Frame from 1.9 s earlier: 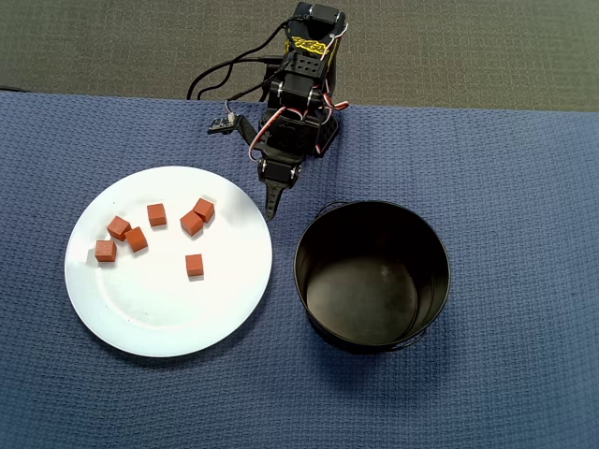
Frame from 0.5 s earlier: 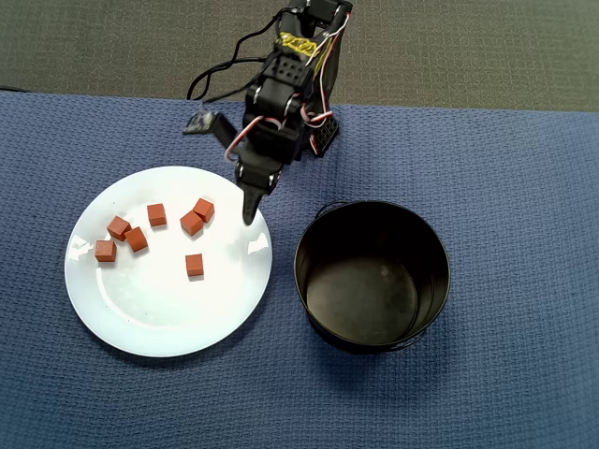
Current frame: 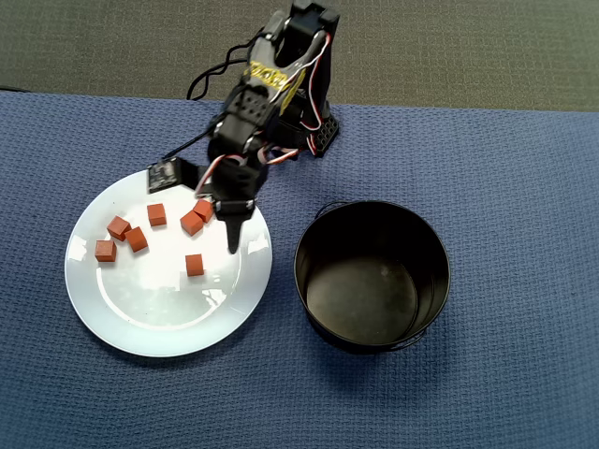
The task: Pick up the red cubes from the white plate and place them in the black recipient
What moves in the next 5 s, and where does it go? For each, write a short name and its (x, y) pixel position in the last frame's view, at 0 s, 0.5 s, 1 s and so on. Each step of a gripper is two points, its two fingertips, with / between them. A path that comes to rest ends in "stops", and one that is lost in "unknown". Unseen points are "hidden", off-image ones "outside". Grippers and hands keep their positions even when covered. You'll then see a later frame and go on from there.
red cube: (194, 265) (194, 265) (194, 268) (246, 258) (298, 247) (349, 246) (394, 281) (403, 288) stops
gripper: (230, 222)/(232, 244) (215, 237)/(225, 259) (200, 264)/(207, 283) (191, 267)/(192, 273) (197, 235)/(196, 237) (355, 235)/(363, 250) (224, 228)/(224, 256) (190, 212)/(204, 229) (185, 215)/(201, 231) (182, 221)/(195, 236) (180, 227)/(181, 230)

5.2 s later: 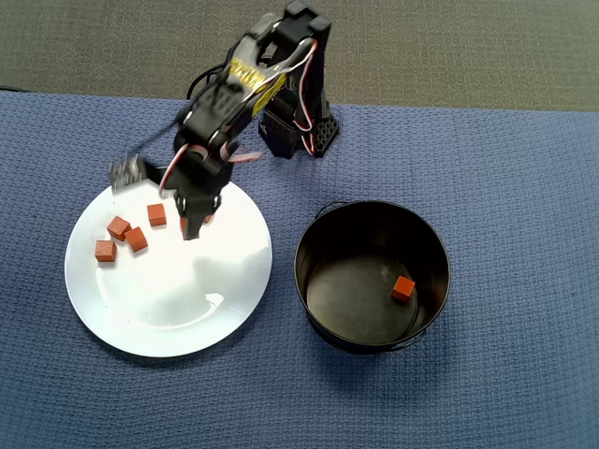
red cube: (190, 226) (305, 265) (352, 275) (354, 274) (354, 274) (354, 274) (354, 274) (354, 274) (357, 281) (360, 287) (360, 287)
red cube: (203, 210) (203, 210) (203, 210) (203, 210) (203, 210) (202, 210) (211, 215) (282, 227) (353, 252) (369, 268) (369, 268)
gripper: (184, 228)/(184, 230) (300, 213)/(303, 221) (251, 215)/(256, 238) (202, 201)/(220, 220) (193, 205)/(215, 220) (188, 206)/(205, 217) (189, 223)/(191, 225) (269, 218)/(270, 220) (291, 220)/(307, 240) (194, 207)/(199, 226) (167, 201)/(167, 218)

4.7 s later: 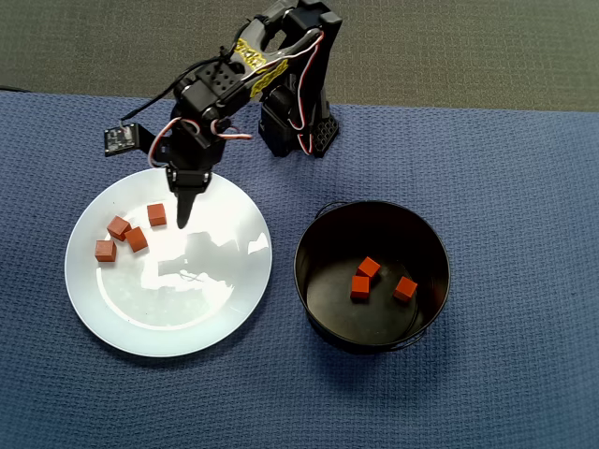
red cube: (156, 214) (156, 214) (157, 215) (177, 217) (218, 222) (296, 255) (350, 301) (358, 311) (364, 319) stops
gripper: (177, 202)/(178, 220) (167, 204)/(167, 221) (154, 211)/(154, 221) (157, 216)/(156, 218) (221, 218)/(220, 220) (287, 242)/(286, 244) (265, 239)/(270, 260) (168, 217)/(169, 237) (140, 230)/(151, 252) (133, 236)/(142, 255) (127, 238)/(128, 240)

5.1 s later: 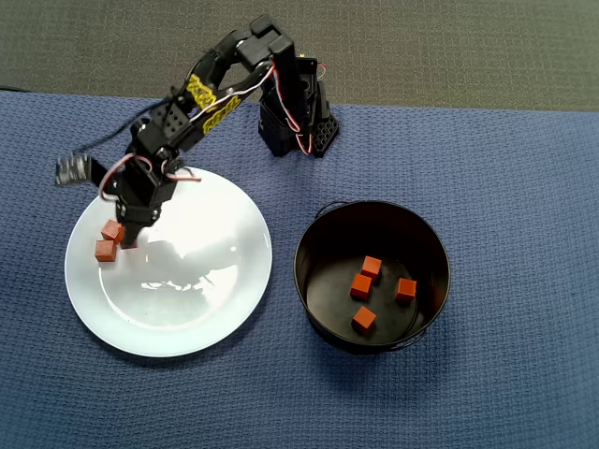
red cube: (360, 286) (360, 286) (360, 286) (366, 287) (370, 287) (370, 287) (370, 287) (370, 287) (370, 287) (370, 287) (381, 283)
red cube: (128, 237) (221, 236) (338, 264) (343, 267) stops
red cube: (112, 231) (112, 231) (112, 231) (112, 231) (112, 231) (112, 231) (112, 231) (123, 231) (194, 240) (265, 250) (318, 291)
gripper: (124, 237)/(125, 239) (215, 235)/(213, 237) (317, 217)/(326, 229) (209, 226)/(212, 249) (144, 207)/(161, 225) (107, 208)/(123, 224) (100, 219)/(116, 234) (98, 229)/(100, 232) (115, 236)/(116, 238) (238, 245)/(238, 247) (320, 250)/(344, 272)

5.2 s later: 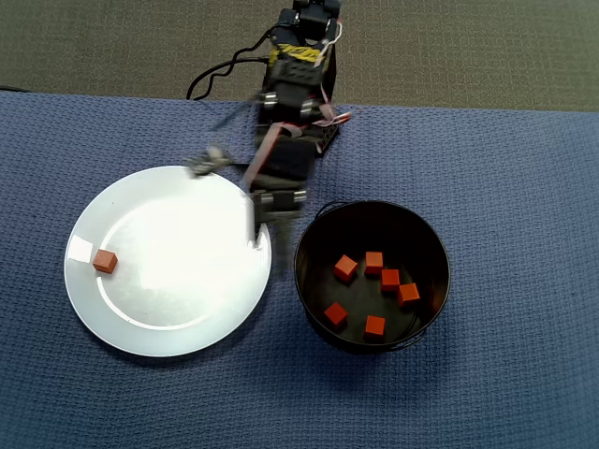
red cube: (345, 268) (345, 268) (345, 268) (345, 268) (345, 268) (345, 268) (345, 268) (350, 258) (351, 256) stops
red cube: (105, 261) (105, 261) (105, 261) (105, 262) (108, 260) (112, 253) (244, 236) (328, 284) (324, 290) (320, 296) (317, 299)
gripper: (256, 254)/(273, 282) (147, 242)/(145, 265) (142, 258)/(131, 276) (121, 254)/(109, 270) (112, 257)/(108, 263) (117, 251)/(114, 254) (246, 235)/(245, 237) (327, 236)/(341, 257) (257, 230)/(258, 241) (264, 213)/(264, 215) (282, 209)/(282, 209)

